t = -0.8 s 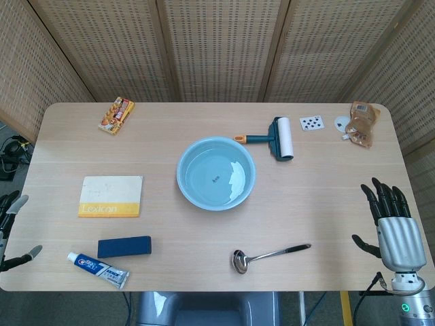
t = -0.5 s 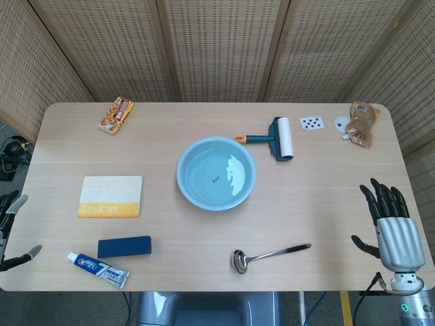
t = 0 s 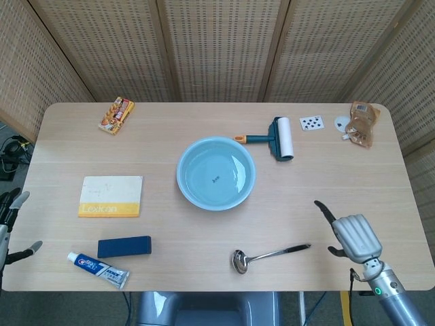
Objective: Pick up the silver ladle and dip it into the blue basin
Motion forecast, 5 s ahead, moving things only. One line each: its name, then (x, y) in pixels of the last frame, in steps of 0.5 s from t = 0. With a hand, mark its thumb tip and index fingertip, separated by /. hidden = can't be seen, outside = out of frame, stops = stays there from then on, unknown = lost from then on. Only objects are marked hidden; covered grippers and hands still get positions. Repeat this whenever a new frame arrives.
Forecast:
silver ladle: (268, 256) (268, 256) (268, 256) (268, 256) (268, 256) (271, 263) (273, 259) (274, 249) (272, 238) (264, 210) (254, 185)
left robot hand: (41, 242)/(29, 192) (40, 237)/(27, 188) (40, 235)/(27, 187) (40, 235)/(27, 187) (40, 235)/(27, 187) (41, 235)/(28, 187) (40, 236)/(27, 187) (40, 236)/(27, 187) (40, 235)/(26, 186) (41, 234)/(27, 186) (38, 232)/(24, 184)
right robot hand: (328, 248)/(315, 201) (305, 255)/(294, 235) (294, 254)/(286, 242) (293, 255)/(286, 246) (291, 252)/(288, 248) (291, 251)/(290, 248) (296, 247)/(294, 245) (300, 241)/(297, 238) (300, 232)/(298, 228) (296, 204)/(293, 200) (281, 178)/(281, 174)

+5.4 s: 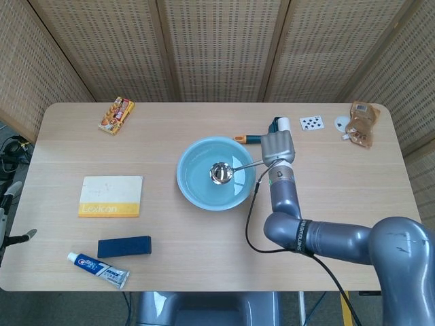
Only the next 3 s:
silver ladle: (246, 167) (245, 164) (248, 163) (245, 166) (240, 173) (240, 171) (241, 166)
right robot hand: (268, 158)/(271, 154) (262, 155)/(265, 151) (265, 154)/(269, 148) (262, 158)/(266, 152) (261, 165)/(265, 159) stops

